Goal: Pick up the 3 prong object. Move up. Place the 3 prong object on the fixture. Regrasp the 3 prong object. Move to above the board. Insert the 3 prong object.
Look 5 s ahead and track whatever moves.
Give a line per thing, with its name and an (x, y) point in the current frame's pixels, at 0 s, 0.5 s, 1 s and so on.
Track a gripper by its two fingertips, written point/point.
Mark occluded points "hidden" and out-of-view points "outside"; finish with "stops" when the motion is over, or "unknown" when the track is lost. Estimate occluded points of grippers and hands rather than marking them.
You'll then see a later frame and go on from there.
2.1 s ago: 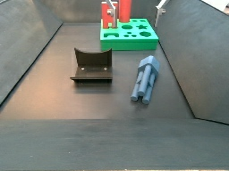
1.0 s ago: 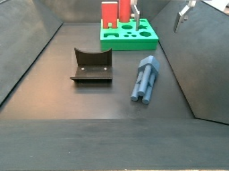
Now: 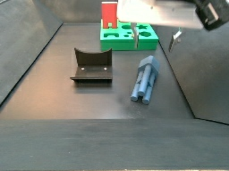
blue three-prong object: (146, 79) (146, 79) (146, 79) (146, 78) (146, 78) (146, 77) (147, 74) (148, 66) (151, 54) (154, 39) (155, 23)
gripper: (138, 46)/(167, 50) (137, 57)/(165, 62) (137, 63)/(163, 68) (135, 68)/(159, 75) (141, 72)/(152, 76) (142, 71)/(152, 74) (143, 70)/(153, 73) (145, 61)/(156, 64) (146, 51)/(158, 55) (149, 37)/(161, 40) (152, 20)/(166, 23)

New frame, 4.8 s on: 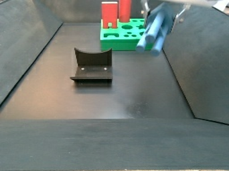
blue three-prong object: (156, 28) (153, 15) (143, 10) (127, 6) (116, 12) (105, 19) (96, 21) (96, 30) (97, 40) (95, 49) (94, 51)
gripper: (151, 26)/(165, 29) (144, 15)/(158, 17) (130, 10)/(143, 11) (118, 7)/(131, 8) (106, 11)/(119, 12) (97, 12)/(110, 13) (88, 11)/(101, 11) (88, 9)/(101, 9) (89, 24)/(101, 24) (90, 40)/(101, 40) (90, 42)/(101, 42)

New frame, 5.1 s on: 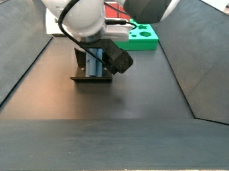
gripper: (85, 42)/(105, 42) (80, 28)/(106, 29) (77, 7)/(105, 9) outside outside outside outside outside outside (76, 4)/(106, 2) (80, 29)/(107, 27)

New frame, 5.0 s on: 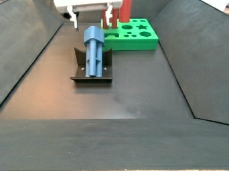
blue three-prong object: (94, 51) (94, 51) (92, 40) (87, 18) (82, 1) (96, 0) hidden hidden hidden hidden (126, 0)
gripper: (80, 29)/(107, 27) (81, 45)/(106, 43) (86, 34)/(98, 33) (81, 11)/(94, 11) outside outside outside outside outside outside outside

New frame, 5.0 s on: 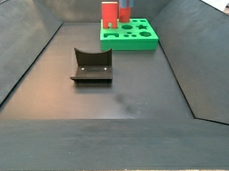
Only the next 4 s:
blue three-prong object: (126, 0) (127, 1) (127, 3) (128, 5) (130, 9) (132, 12) (131, 15) (130, 18) (126, 27)
green board with shaped holes: (129, 35) (129, 35) (129, 35) (129, 35) (129, 35) (129, 35) (129, 35) (129, 35) (125, 39)
gripper: outside outside outside outside (128, 0)/(135, 1) (129, 2)/(135, 3) (128, 4)/(134, 6) (128, 8)/(134, 10) (125, 21)/(131, 24)

